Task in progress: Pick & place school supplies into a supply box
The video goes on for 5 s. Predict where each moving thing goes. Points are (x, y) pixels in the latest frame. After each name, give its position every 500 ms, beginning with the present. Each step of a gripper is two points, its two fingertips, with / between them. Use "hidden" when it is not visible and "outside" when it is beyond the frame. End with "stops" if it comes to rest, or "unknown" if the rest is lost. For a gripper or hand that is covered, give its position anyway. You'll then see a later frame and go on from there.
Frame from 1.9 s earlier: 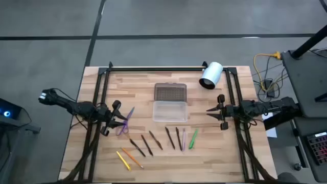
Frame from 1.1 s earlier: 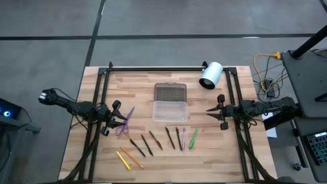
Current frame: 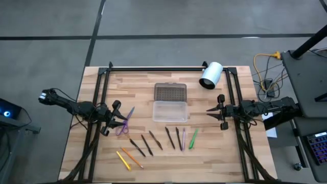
robot's right gripper: (206, 114)/(206, 112) (206, 114)/(206, 112) (206, 114)/(206, 112) (206, 114)/(206, 112) (206, 113)/(206, 111) (207, 112)/(207, 110) (210, 109)/(210, 107) (211, 110)/(210, 105) (206, 116)/(205, 111) (202, 122)/(200, 118) (200, 126)/(196, 123)

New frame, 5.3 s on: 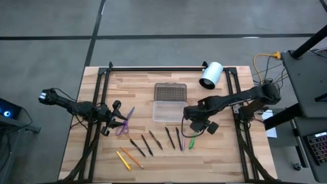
robot's right gripper: (199, 128)/(195, 125) (198, 132)/(194, 130) (198, 134)/(194, 131) (199, 134)/(195, 132) (198, 134)/(195, 132) (198, 133)/(195, 131) (198, 133)/(195, 131) (198, 134)/(195, 132) stops

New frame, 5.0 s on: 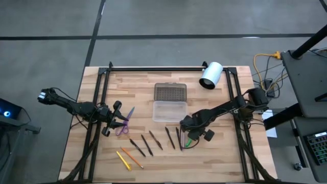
green pen: (192, 137) (195, 139) (190, 138) (178, 126) (171, 112) (170, 108) stops
robot's right gripper: (197, 133)/(197, 133) (199, 136)/(199, 136) (197, 134)/(196, 134) (182, 122)/(181, 121) (178, 110)/(178, 109) (177, 105)/(177, 105) (175, 106)/(175, 105) (173, 106)/(173, 103) (169, 113)/(168, 110) (172, 124)/(170, 120) (180, 132)/(177, 129)

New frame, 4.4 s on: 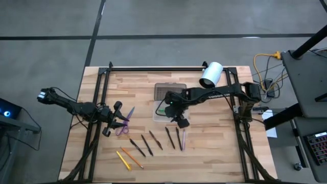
robot's right gripper: (171, 122)/(169, 119) (179, 130)/(176, 127) (182, 134)/(178, 132) (184, 133)/(180, 131) (187, 135)/(182, 133) stops

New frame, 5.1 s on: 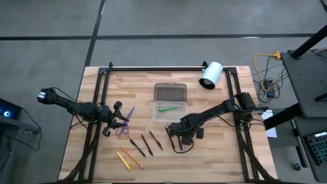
light purple pen: (184, 140) (185, 140) (185, 140) (186, 140) (184, 140) (181, 140) (179, 137) (175, 130) (171, 119) (169, 116) (168, 115)
robot's right gripper: (186, 134)/(185, 134) (186, 134)/(186, 134) (189, 133)/(189, 133) (189, 134)/(189, 134) (189, 133)/(188, 133) (186, 134)/(186, 133) (184, 134)/(184, 134) (176, 129)/(175, 129) (168, 119)/(168, 118) (167, 115)/(167, 115) (168, 113)/(168, 112)

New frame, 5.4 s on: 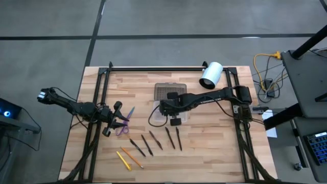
robot's right gripper: (170, 110)/(170, 110) (172, 108)/(172, 108) (172, 109)/(172, 108) (174, 108)/(174, 106) (174, 106)/(174, 104) (172, 106)/(172, 104) (172, 107)/(173, 106) (171, 114)/(172, 112) (171, 116)/(172, 114) (172, 121)/(173, 120) (175, 125)/(176, 124)

